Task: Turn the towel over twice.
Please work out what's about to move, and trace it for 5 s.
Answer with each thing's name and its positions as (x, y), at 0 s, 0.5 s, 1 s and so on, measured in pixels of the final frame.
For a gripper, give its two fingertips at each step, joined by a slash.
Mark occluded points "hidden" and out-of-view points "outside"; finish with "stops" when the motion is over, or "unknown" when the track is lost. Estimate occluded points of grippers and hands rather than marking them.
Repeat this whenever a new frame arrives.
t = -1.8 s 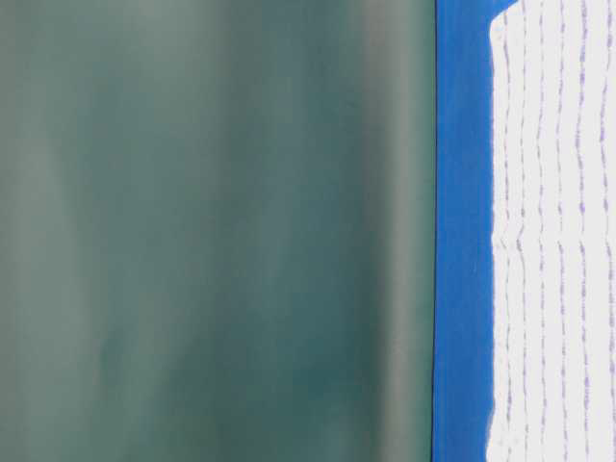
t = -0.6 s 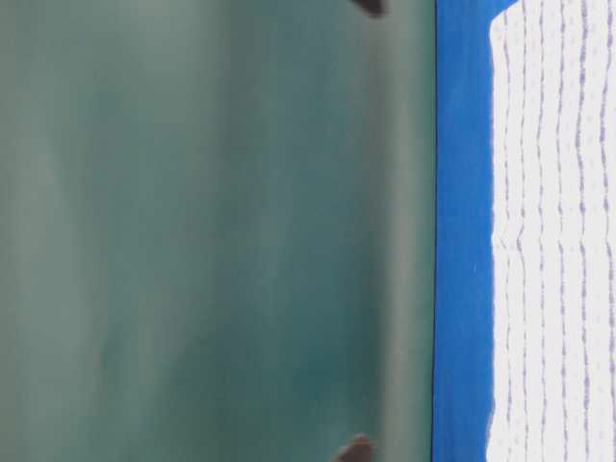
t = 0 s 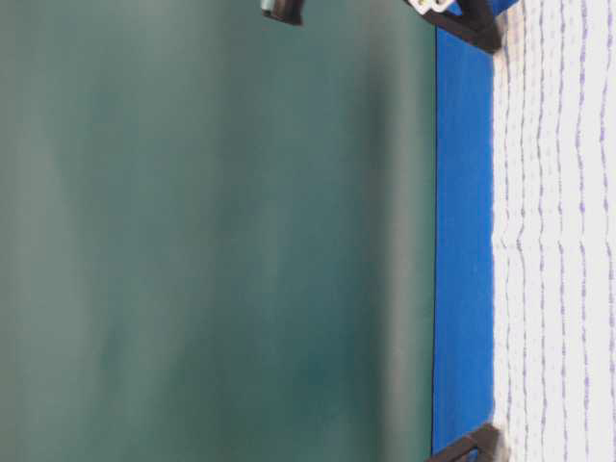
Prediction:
blue and white striped towel: (563, 236) (563, 236) (516, 234) (468, 232) (409, 230) (340, 228) (374, 225) (463, 223) (560, 239) (563, 237) (565, 235)
left gripper: (500, 431)/(489, 424) (495, 418)/(489, 414) (415, 406)/(410, 402) (334, 394)/(330, 391) (248, 387)/(244, 384) (176, 402)/(171, 399) (219, 437)/(213, 433) outside outside outside outside
right gripper: (496, 51)/(500, 44) (492, 55)/(496, 49) (412, 62)/(416, 57) (332, 70)/(335, 65) (245, 73)/(250, 68) (165, 51)/(170, 47) (194, 23)/(200, 19) outside outside outside outside

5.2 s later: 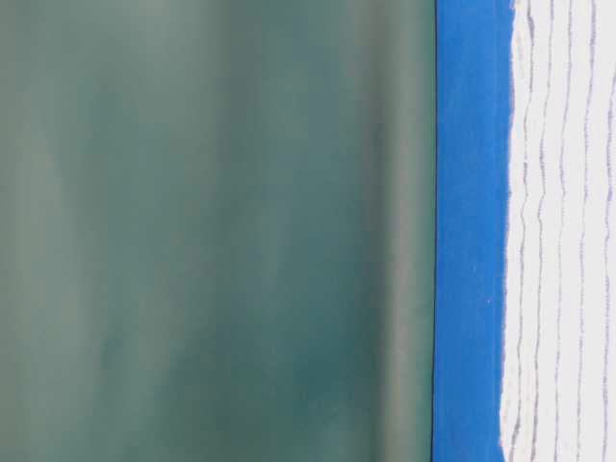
blue and white striped towel: (566, 235) (566, 235) (566, 235) (566, 235) (566, 235) (566, 235) (560, 235) (516, 235) (438, 234) (358, 232) (310, 238)
left gripper: outside outside (316, 460)/(303, 452) (365, 450)/(349, 443) (446, 433)/(424, 428) (526, 416)/(498, 413) (507, 420)/(495, 416) (412, 406)/(407, 402) (300, 388)/(295, 384) (220, 372)/(216, 369) (180, 387)/(174, 383)
right gripper: outside outside (325, 4)/(330, 1) (371, 13)/(376, 8) (446, 28)/(452, 21) (519, 42)/(525, 33) (505, 44)/(510, 37) (421, 61)/(426, 55) (311, 81)/(315, 76) (220, 95)/(225, 90) (168, 85)/(173, 80)

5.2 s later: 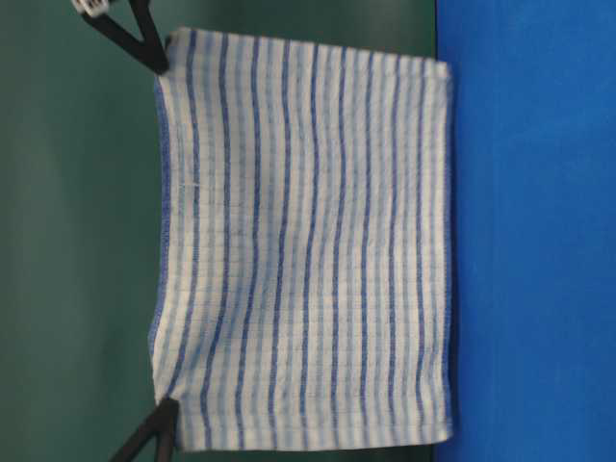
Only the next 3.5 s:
blue and white striped towel: (302, 243) (356, 231) (451, 231) (538, 234) (562, 236) stops
right gripper: (161, 73)/(167, 68) (199, 17)/(205, 12) outside outside outside outside outside outside

